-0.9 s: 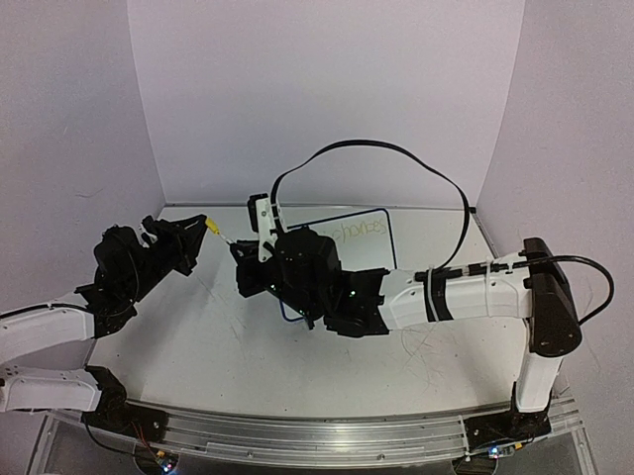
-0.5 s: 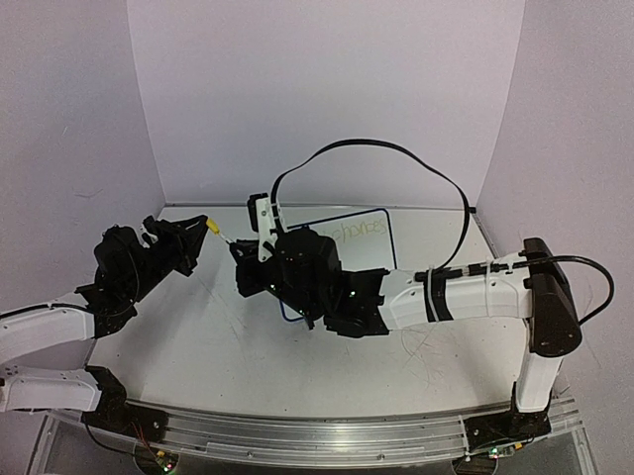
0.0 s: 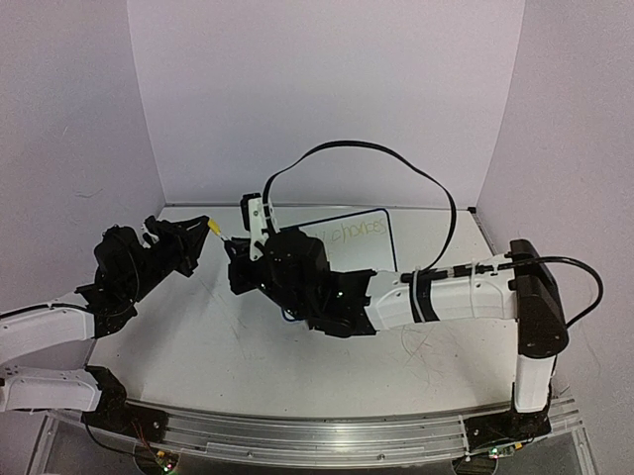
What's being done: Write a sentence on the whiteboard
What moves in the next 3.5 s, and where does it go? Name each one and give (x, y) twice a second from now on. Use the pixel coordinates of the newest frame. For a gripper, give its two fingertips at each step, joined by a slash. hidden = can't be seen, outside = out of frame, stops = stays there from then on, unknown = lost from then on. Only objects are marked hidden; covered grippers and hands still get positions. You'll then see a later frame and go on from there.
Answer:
yellow marker cap: (214, 227) (209, 225) (203, 215) (219, 218) (245, 279) (269, 340) (267, 345) (271, 347)
white marker pen: (233, 247) (223, 245) (220, 234) (238, 235) (267, 288) (295, 340) (293, 349) (296, 351)
left gripper: (208, 218)/(209, 224) (203, 216)/(205, 222) (196, 207)/(198, 214) (213, 211)/(218, 230) (201, 206)/(205, 218) (188, 202)/(191, 206) (187, 201)/(189, 206) (179, 186)/(182, 192)
right gripper: (225, 244)/(231, 238) (213, 241)/(220, 237) (210, 229)/(216, 224) (226, 231)/(232, 226) (256, 287)/(260, 280) (285, 343)/(287, 335) (280, 352)/(285, 343) (282, 357)/(290, 343)

